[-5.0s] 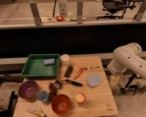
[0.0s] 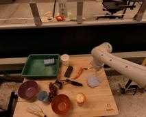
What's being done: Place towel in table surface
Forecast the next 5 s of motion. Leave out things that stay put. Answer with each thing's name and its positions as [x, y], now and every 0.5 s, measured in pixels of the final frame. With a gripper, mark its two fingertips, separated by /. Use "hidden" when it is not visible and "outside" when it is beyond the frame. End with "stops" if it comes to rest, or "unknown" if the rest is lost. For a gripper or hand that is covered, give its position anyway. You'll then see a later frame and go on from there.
robot's right gripper: [99, 76]/[90, 64] [98, 75]/[90, 63] [97, 75]/[89, 63] [97, 75]/[89, 63] [98, 75]/[89, 64] [97, 76]/[89, 64] [98, 76]/[90, 65] [98, 76]/[90, 65] [99, 76]/[91, 65] [100, 78]/[92, 67] [100, 81]/[92, 70]

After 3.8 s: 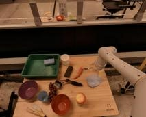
light blue towel: [94, 81] [94, 81] [94, 81] [94, 81] [93, 81] [93, 81] [94, 80] [94, 78] [95, 77] [95, 75] [95, 76]
robot's right gripper: [98, 76]/[91, 65] [99, 77]/[91, 66] [100, 80]/[92, 68] [100, 82]/[92, 71] [99, 82]/[93, 74] [96, 79]/[96, 77] [97, 76]/[96, 76] [98, 72]/[97, 72] [100, 68]/[99, 67] [100, 68]/[99, 68] [99, 71]/[98, 71]

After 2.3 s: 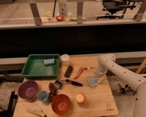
light blue towel: [93, 81] [94, 80] [94, 79] [95, 77] [95, 76] [95, 75] [95, 77] [94, 80] [93, 82] [93, 83] [93, 84]
robot's right gripper: [97, 80]/[94, 76] [96, 78]/[96, 77] [97, 74]/[97, 74] [99, 70]/[98, 69] [100, 67]/[99, 66] [99, 71]/[98, 70] [98, 72]/[97, 71] [97, 74]/[97, 74] [96, 77]/[96, 76] [96, 78]/[95, 78] [96, 79]/[95, 78]

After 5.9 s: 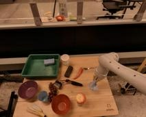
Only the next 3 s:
light blue towel: [93, 86] [94, 90] [96, 95] [97, 97] [97, 97] [96, 96] [96, 95]
robot's right gripper: [96, 80]/[95, 80] [97, 84]/[96, 84] [97, 88]/[96, 87] [101, 92]/[95, 89] [106, 94]/[92, 87] stops

